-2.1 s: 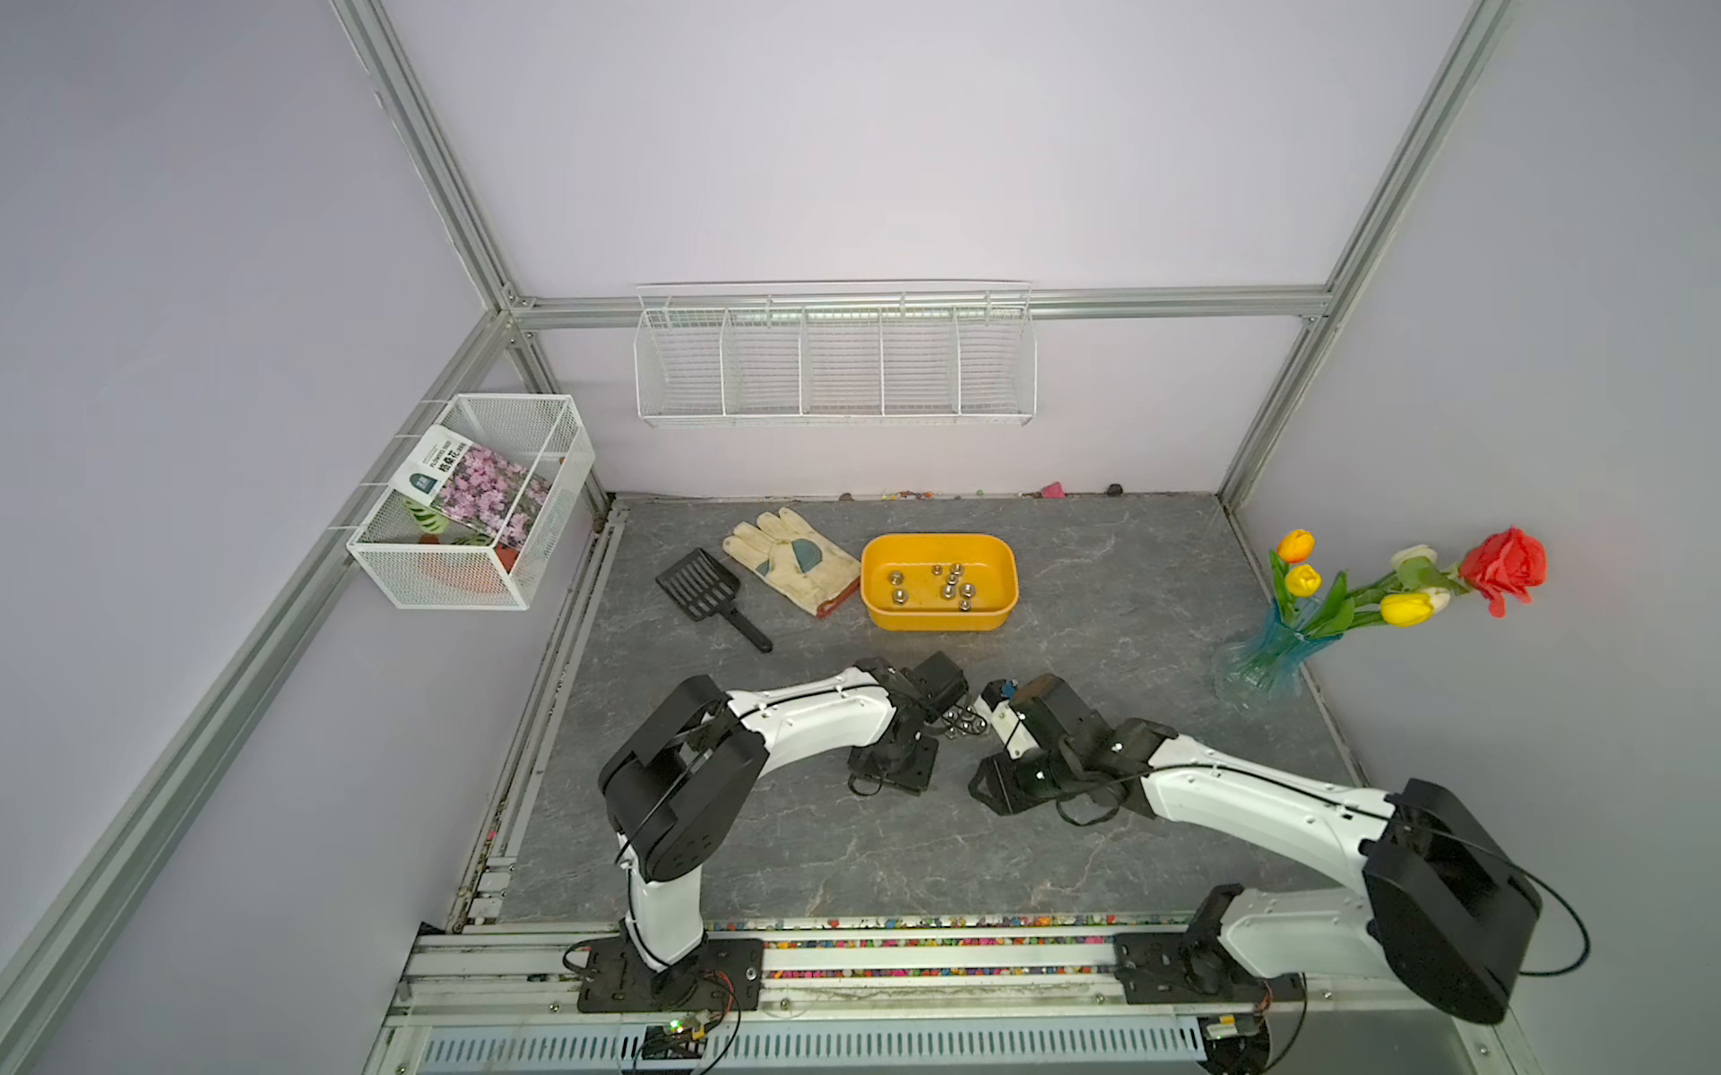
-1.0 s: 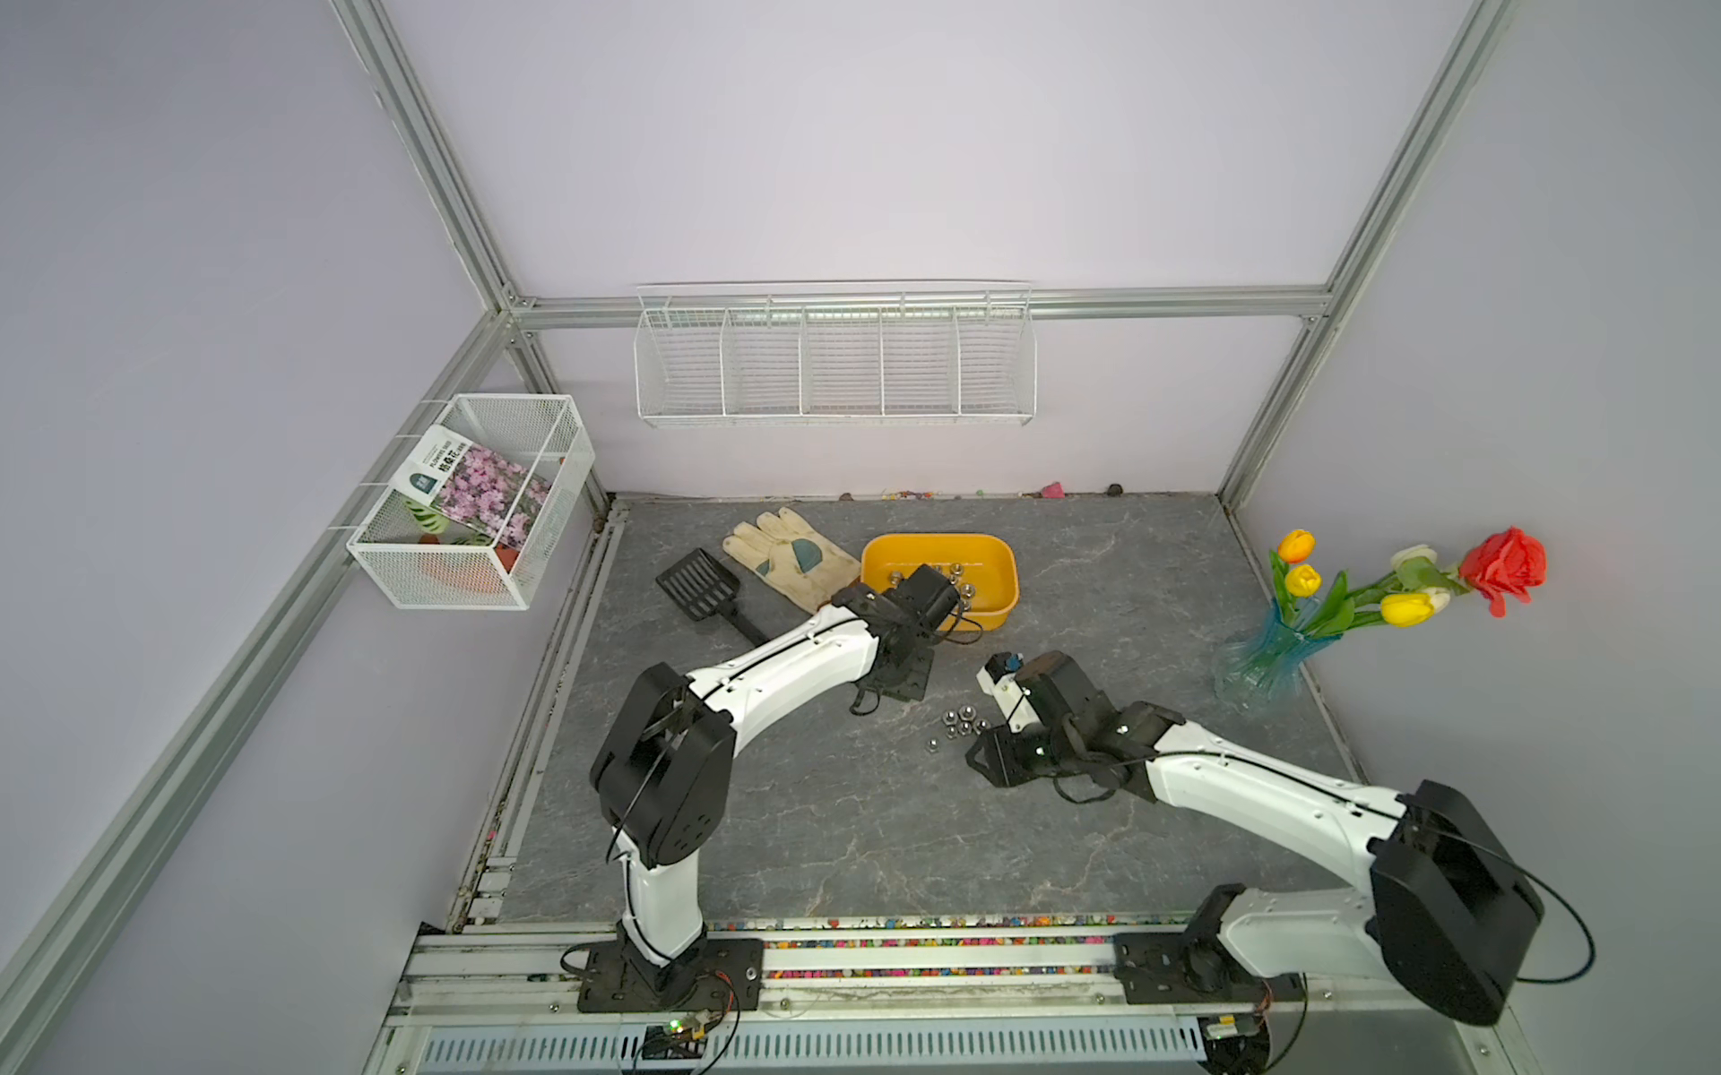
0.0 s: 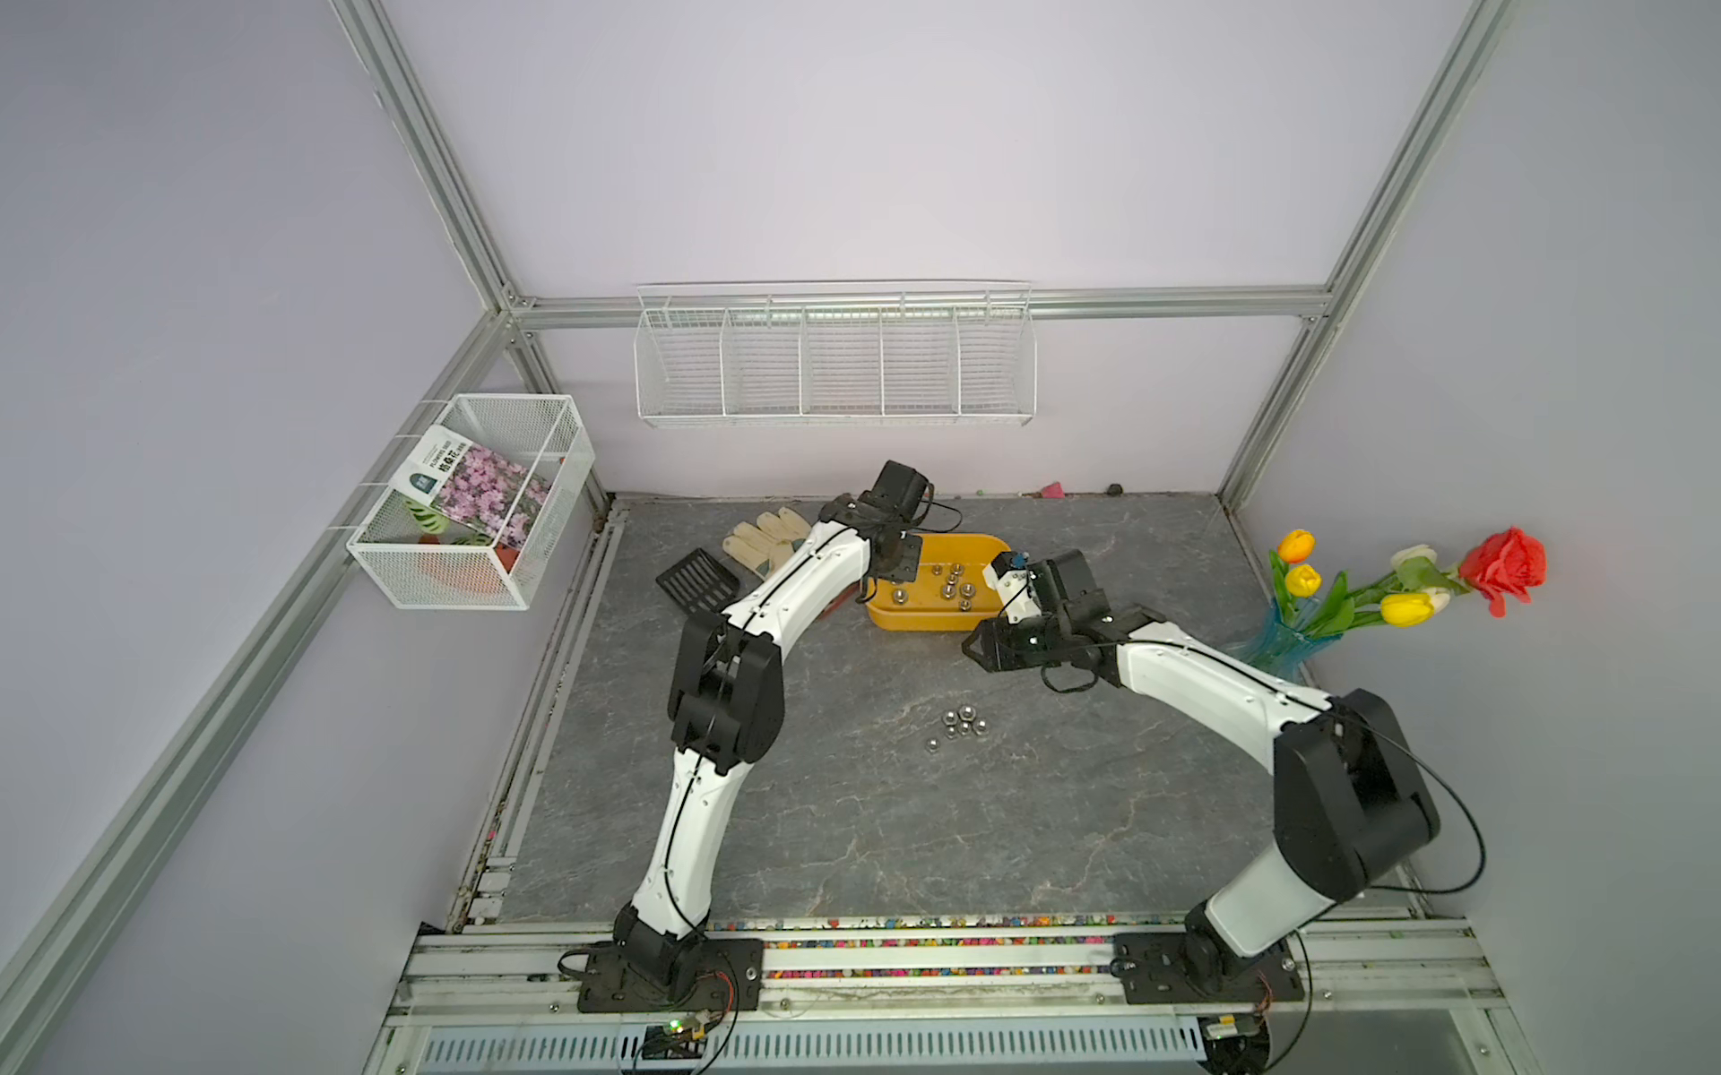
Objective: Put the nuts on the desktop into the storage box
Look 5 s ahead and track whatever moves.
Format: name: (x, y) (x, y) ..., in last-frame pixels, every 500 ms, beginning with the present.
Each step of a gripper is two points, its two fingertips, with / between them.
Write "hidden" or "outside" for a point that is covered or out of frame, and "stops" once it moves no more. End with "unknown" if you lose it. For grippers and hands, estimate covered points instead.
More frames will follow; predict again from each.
robot's left gripper: (886, 562)/(901, 565) (894, 584)/(908, 588) (899, 590)/(913, 593) (896, 590)/(920, 595) (919, 521)/(952, 531) (901, 559)/(941, 574) (895, 679)/(933, 700) (888, 708)/(924, 732) (893, 706)/(929, 731) stops
robot's right gripper: (962, 649)/(984, 647) (956, 660)/(977, 658) (955, 659)/(976, 658) (955, 659)/(976, 658) (959, 658)/(980, 656) (982, 710)/(1007, 703) (984, 756)/(1008, 746) (972, 735)/(996, 725) (976, 730)/(993, 723) (979, 727)/(994, 720) (959, 630)/(975, 625)

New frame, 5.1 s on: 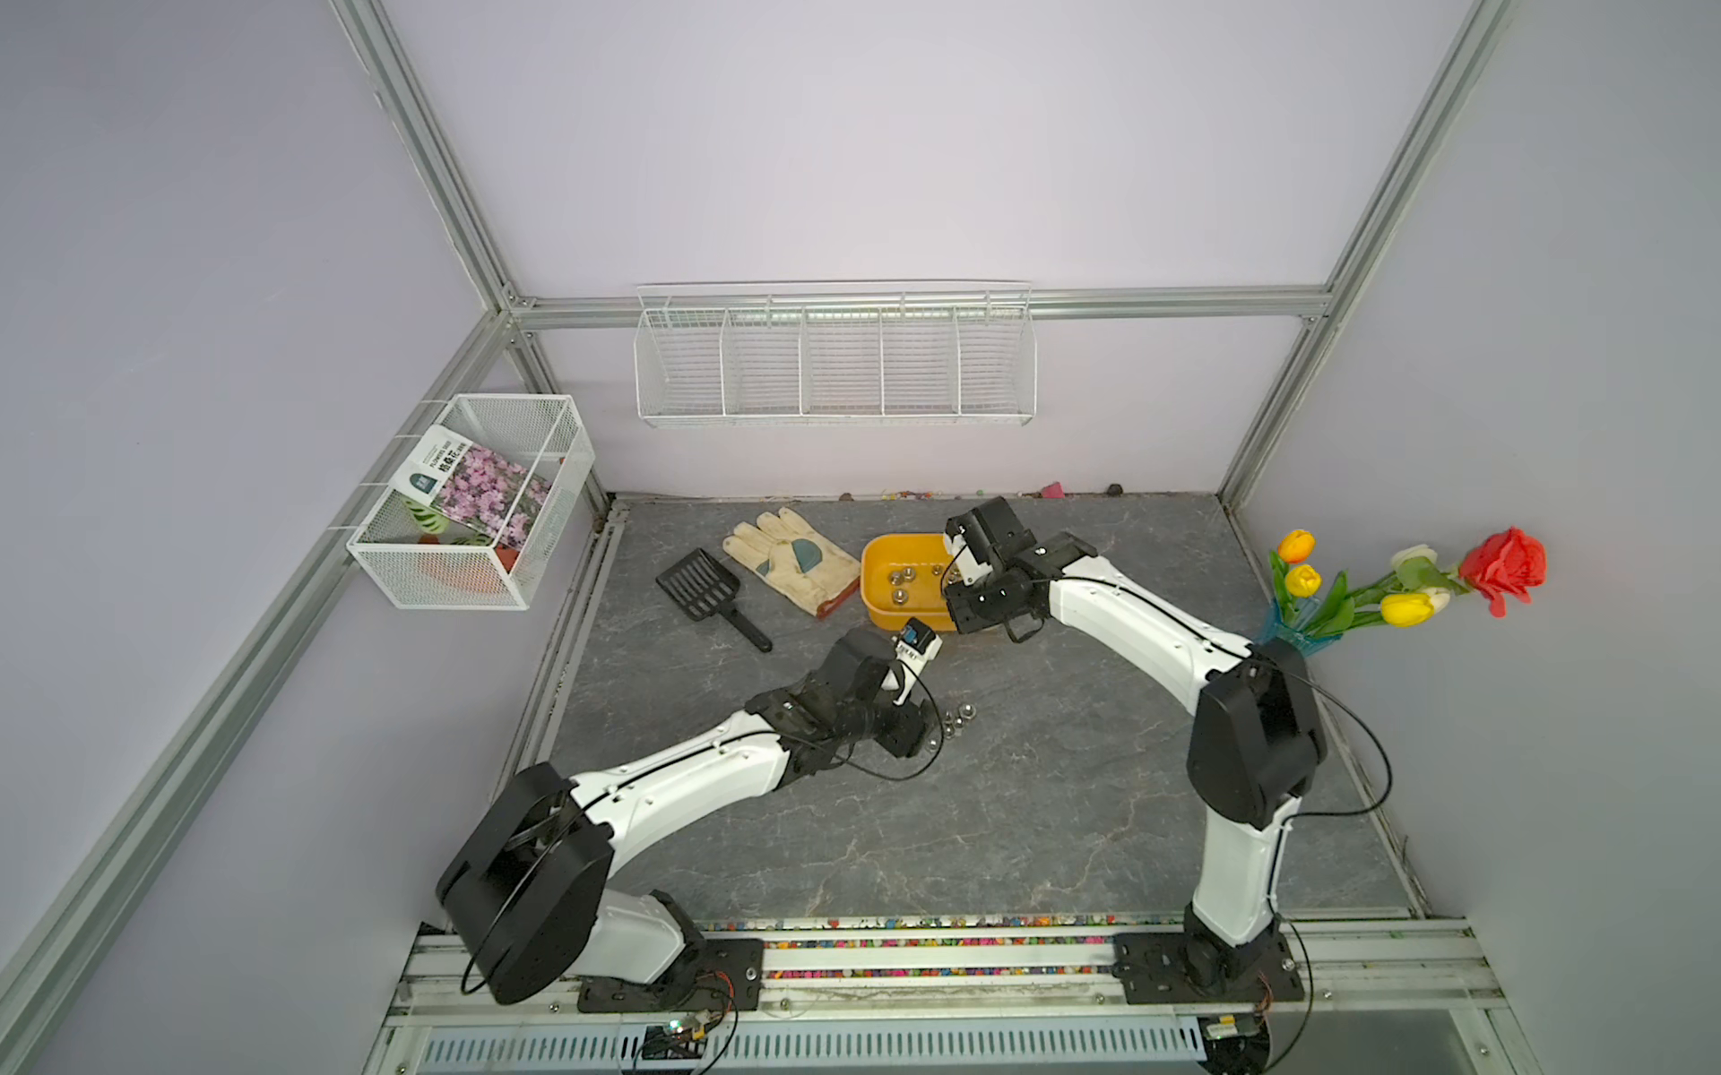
robot's left gripper: (908, 690)/(943, 716) (904, 652)/(940, 673) (899, 636)/(934, 657) (901, 635)/(935, 656) (900, 633)/(935, 654) (888, 620)/(925, 643) (884, 654)/(922, 678) (883, 677)/(921, 700) stops
robot's right gripper: (955, 615)/(971, 610) (953, 576)/(968, 573) (961, 582)/(975, 579) (959, 589)/(975, 586) (955, 593)/(978, 588) (954, 579)/(981, 570) (971, 714)/(997, 702) (957, 722)/(983, 711) (951, 716)/(976, 705) (952, 713)/(977, 703) (952, 701)/(977, 691)

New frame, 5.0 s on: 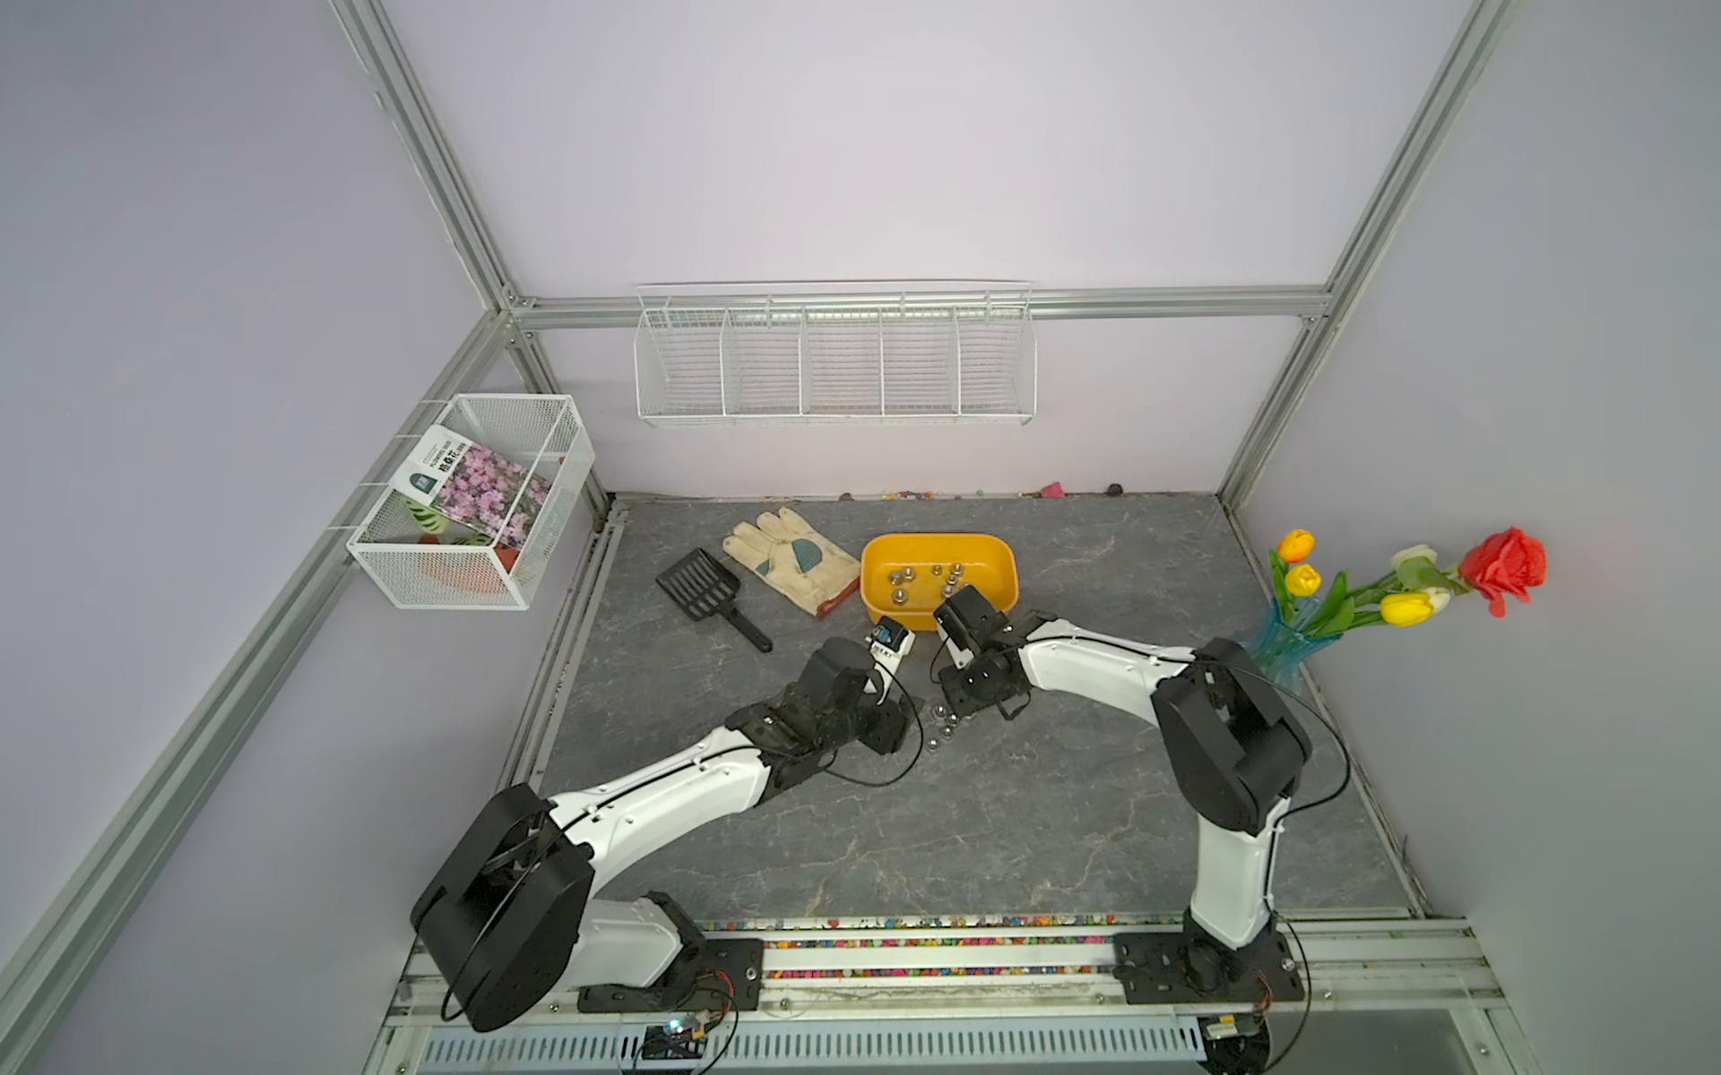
robot's left gripper: (884, 682)/(921, 705) (884, 682)/(922, 705) (884, 683)/(922, 706) (885, 684)/(922, 707) (887, 686)/(924, 709) (893, 681)/(930, 705) (912, 665)/(947, 689) (918, 659)/(953, 683) (919, 659)/(953, 683) (913, 646)/(948, 670) (879, 684)/(917, 704)
robot's right gripper: (952, 701)/(977, 691) (956, 709)/(981, 700) (957, 712)/(982, 704) (959, 719)/(982, 711) (968, 720)/(984, 714) (968, 614)/(984, 609) (957, 586)/(973, 583) (964, 594)/(979, 590) (961, 597)/(983, 592) (957, 568)/(982, 563) (941, 609)/(967, 597)

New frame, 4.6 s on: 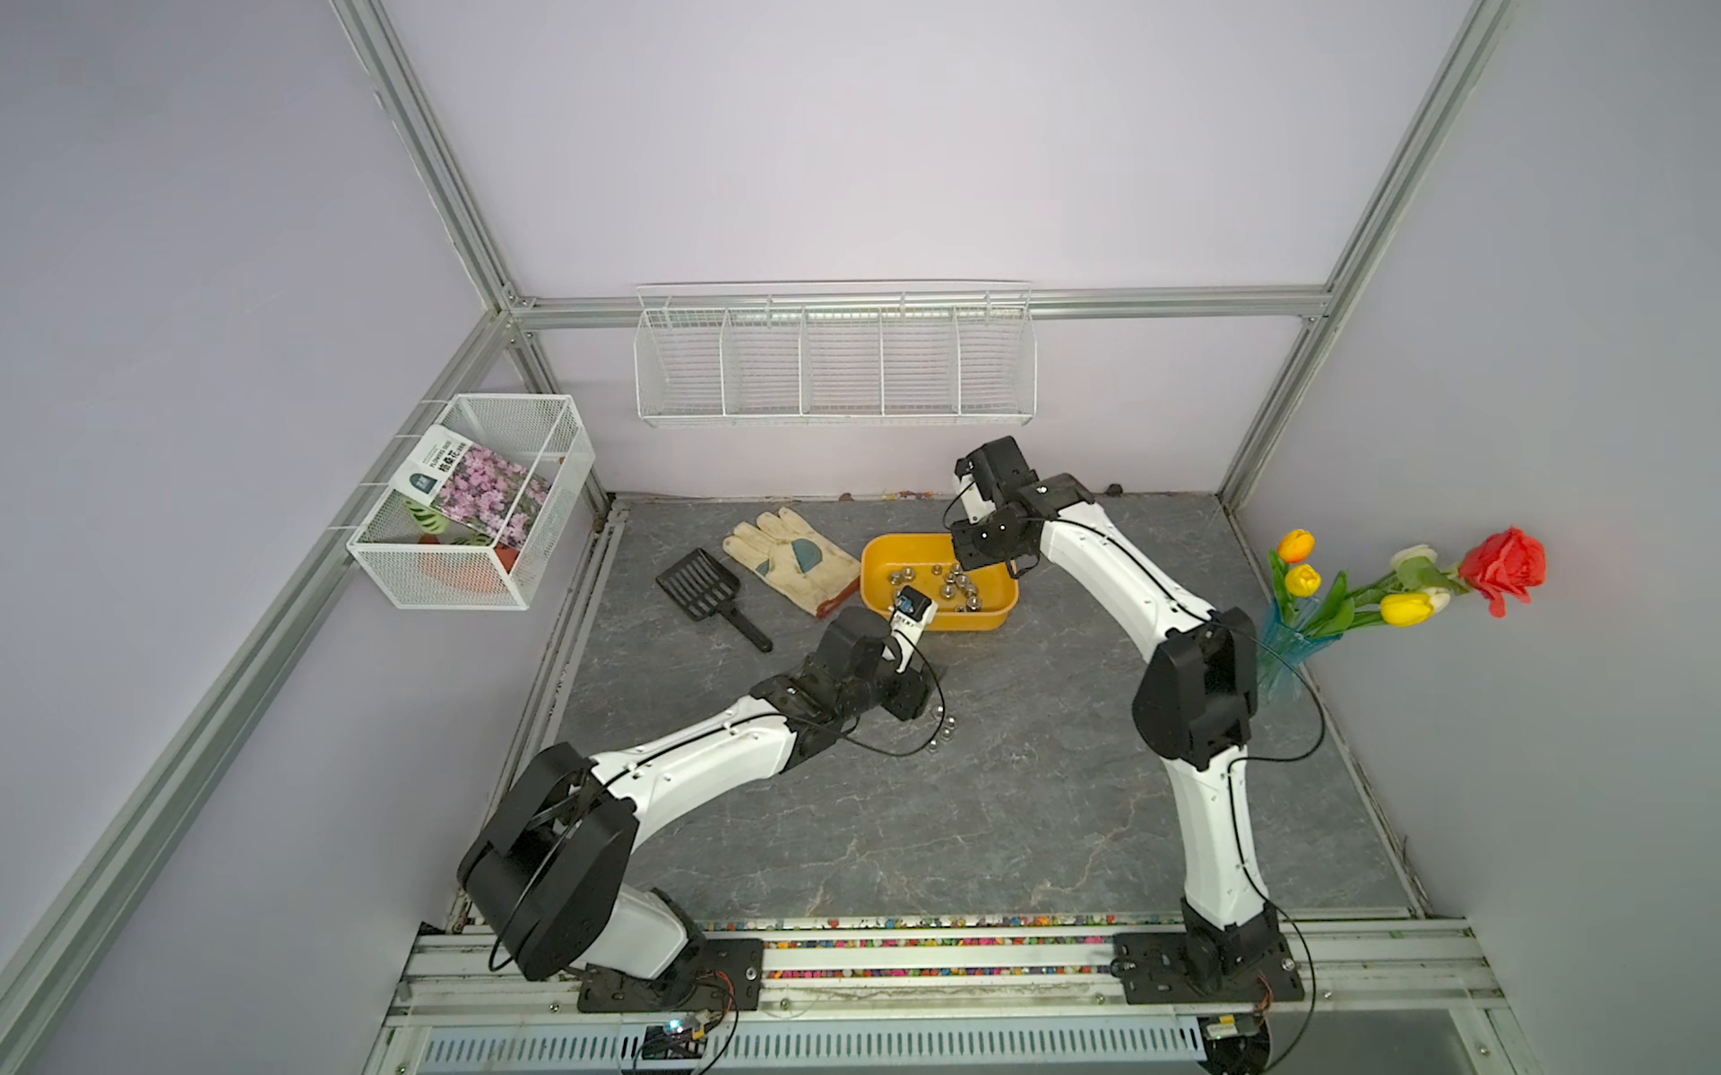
robot's left gripper: (909, 647)/(945, 672) (871, 699)/(909, 718) (859, 735)/(897, 754) (859, 738)/(898, 756) (859, 738)/(898, 756) (859, 738)/(898, 757) (859, 738)/(898, 757) (882, 702)/(920, 725) (895, 658)/(933, 681) (894, 634)/(931, 656) (900, 632)/(937, 655)
robot's right gripper: (956, 555)/(981, 549) (943, 634)/(968, 622) (935, 701)/(960, 688) (926, 717)/(950, 704) (928, 724)/(952, 712) (928, 722)/(950, 711) (935, 716)/(948, 709) (938, 661)/(952, 655) (939, 572)/(952, 568) (960, 594)/(973, 591) (960, 596)/(972, 593)

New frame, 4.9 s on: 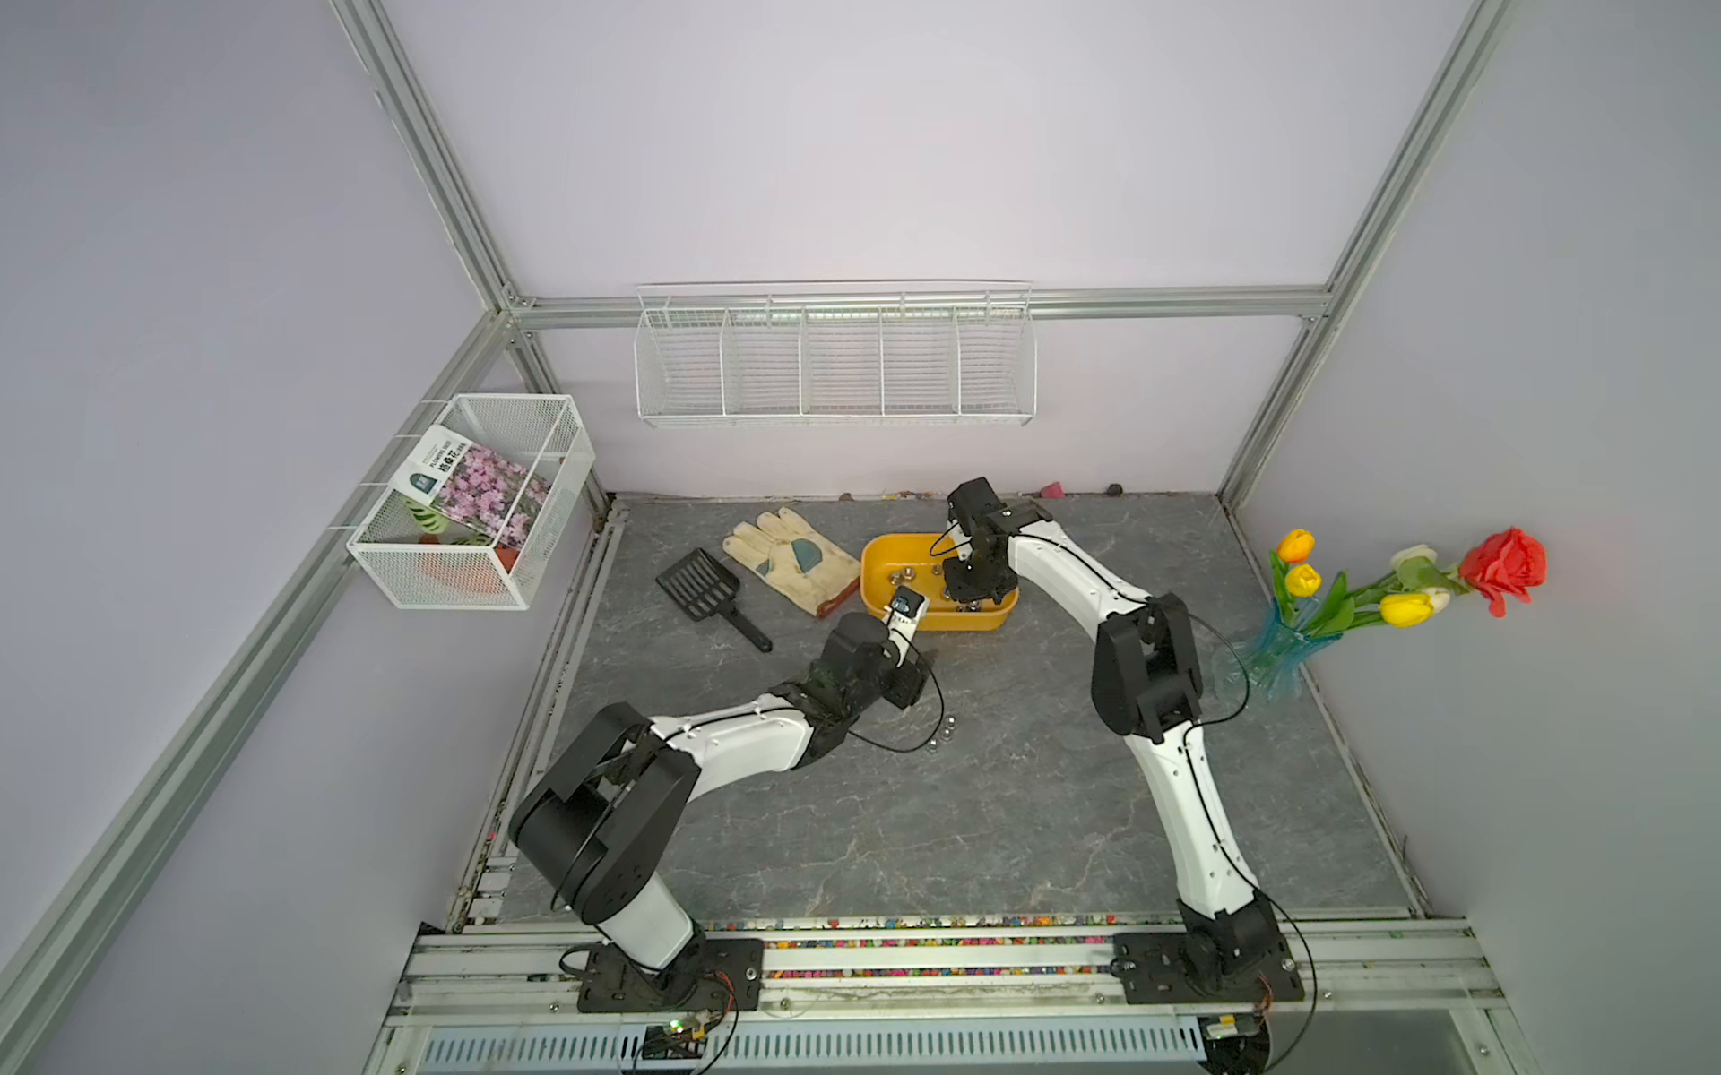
robot's left gripper: (900, 633)/(936, 655) (901, 632)/(937, 654) (899, 622)/(935, 645) (888, 624)/(926, 647) (883, 678)/(921, 703) (869, 712)/(909, 735) (877, 745)/(916, 770) (876, 748)/(915, 773) (876, 753)/(915, 778) (877, 743)/(916, 768) (873, 701)/(914, 725)
robot's right gripper: (960, 594)/(973, 592) (955, 598)/(976, 594) (952, 592)/(974, 588) (944, 567)/(970, 559) (941, 680)/(965, 667) (929, 706)/(953, 694) (928, 721)/(953, 710) (938, 727)/(963, 716) (944, 726)/(959, 720) (952, 724)/(964, 719) (956, 651)/(968, 647)

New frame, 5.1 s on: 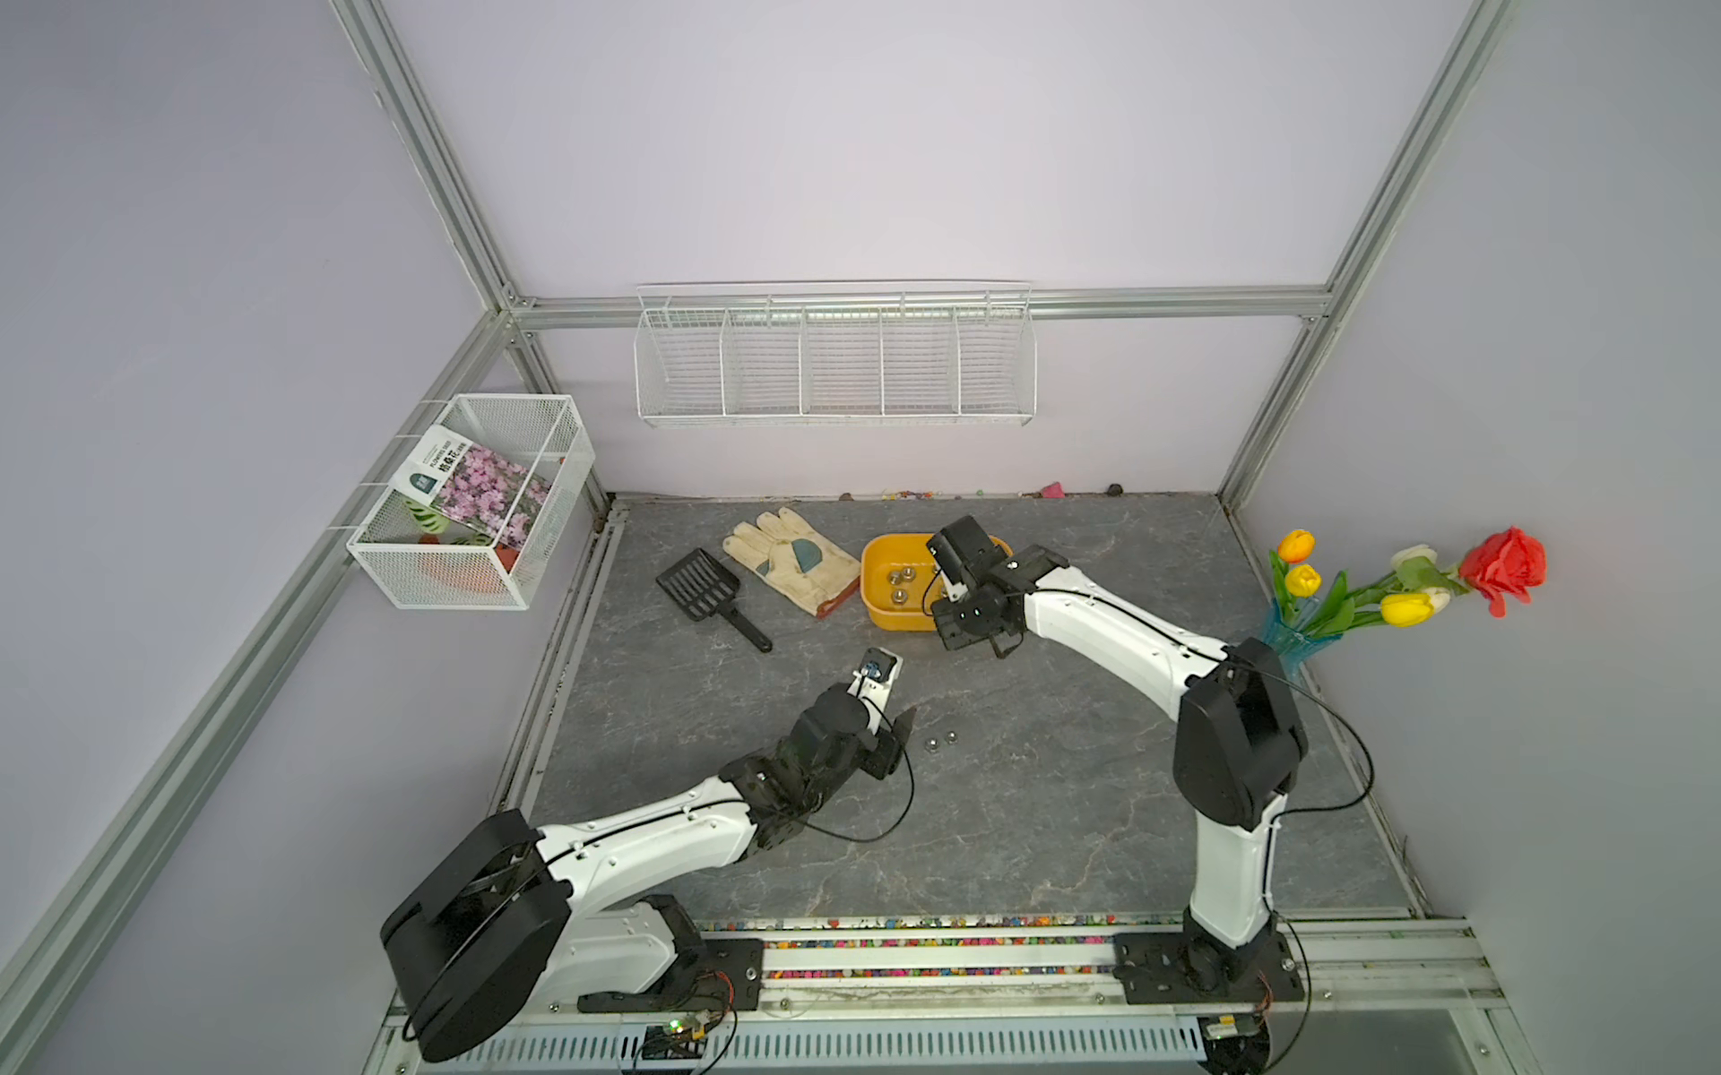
robot's left gripper: (872, 689)/(913, 712) (880, 647)/(919, 669) (886, 641)/(923, 662) (887, 642)/(924, 663) (883, 633)/(921, 654) (858, 675)/(896, 695) (850, 719)/(890, 739) (840, 724)/(881, 743) (840, 726)/(881, 744) (846, 721)/(886, 741) (874, 676)/(915, 697)
robot's right gripper: (954, 627)/(967, 623) (946, 579)/(957, 576) (954, 592)/(965, 590) (950, 594)/(970, 590) (949, 595)/(972, 589) (952, 698)/(975, 686) (944, 747)/(967, 734) (940, 745)/(960, 735) (943, 743)/(954, 737) (950, 734)/(960, 729) (958, 652)/(968, 648)

